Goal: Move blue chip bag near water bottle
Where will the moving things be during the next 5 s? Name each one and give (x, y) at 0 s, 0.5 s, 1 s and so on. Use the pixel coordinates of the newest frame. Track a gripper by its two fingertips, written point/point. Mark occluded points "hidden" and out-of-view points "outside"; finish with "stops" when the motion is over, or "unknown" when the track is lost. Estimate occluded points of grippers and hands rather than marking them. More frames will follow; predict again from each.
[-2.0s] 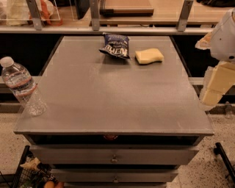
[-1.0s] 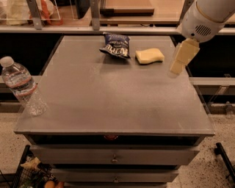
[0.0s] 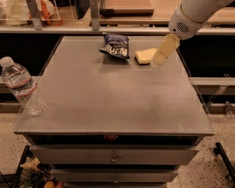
blue chip bag: (116, 46) (116, 46) (116, 46) (116, 46) (116, 46) (116, 46) (116, 47) (113, 47) (109, 47) (112, 39) (113, 28)
robot gripper with yellow fingers: (153, 66)/(155, 57) (140, 55)/(143, 47) (127, 44)/(130, 37) (113, 37)/(117, 32) (102, 36)/(105, 30) (93, 43)/(99, 35) (91, 48)/(98, 39) (98, 49)/(102, 41) (101, 46)/(103, 41) (105, 34)/(107, 31) (106, 24)/(109, 21)

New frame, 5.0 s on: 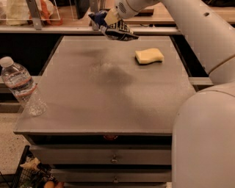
blue chip bag: (113, 28) (104, 24) (104, 26) (98, 37) (91, 48) (85, 57) (80, 64) (74, 75) (70, 80) (69, 84) (69, 90)
robot gripper with yellow fingers: (106, 24)/(109, 21) (99, 22)/(101, 19) (99, 23)/(101, 20) (91, 34)/(94, 31) (84, 45)/(87, 41) (77, 55)/(80, 51) (72, 61)/(75, 57) (65, 73)/(68, 69) (62, 78)/(65, 74) (58, 81)/(62, 75) (52, 84)/(60, 74)

